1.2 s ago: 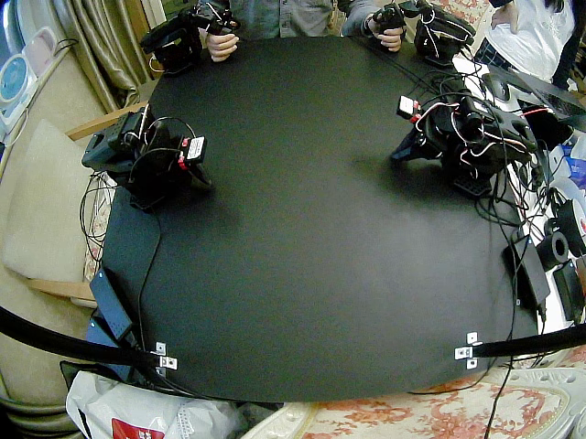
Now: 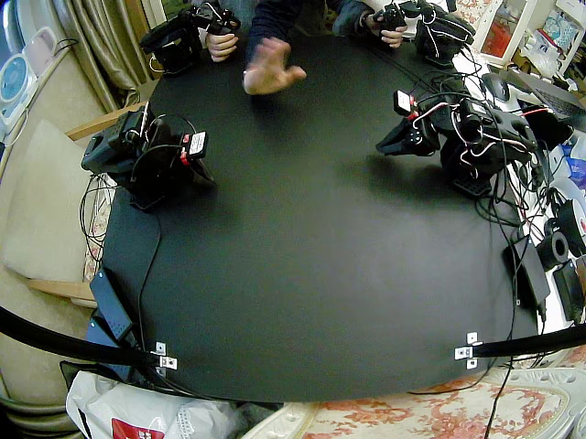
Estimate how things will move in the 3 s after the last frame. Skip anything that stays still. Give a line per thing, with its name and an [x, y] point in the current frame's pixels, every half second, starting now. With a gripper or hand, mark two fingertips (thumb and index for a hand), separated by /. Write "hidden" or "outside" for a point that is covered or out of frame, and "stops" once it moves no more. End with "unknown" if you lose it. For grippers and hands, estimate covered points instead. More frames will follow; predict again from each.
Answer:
right gripper: [379, 152]/[376, 146] [377, 86]/[375, 80] outside [457, 3]/[461, 0] [434, 14]/[437, 9] [437, 18]/[440, 13] [433, 20]/[436, 14]
second person's hand: [305, 74]/[287, 45] [293, 38]/[274, 17] outside outside outside outside outside

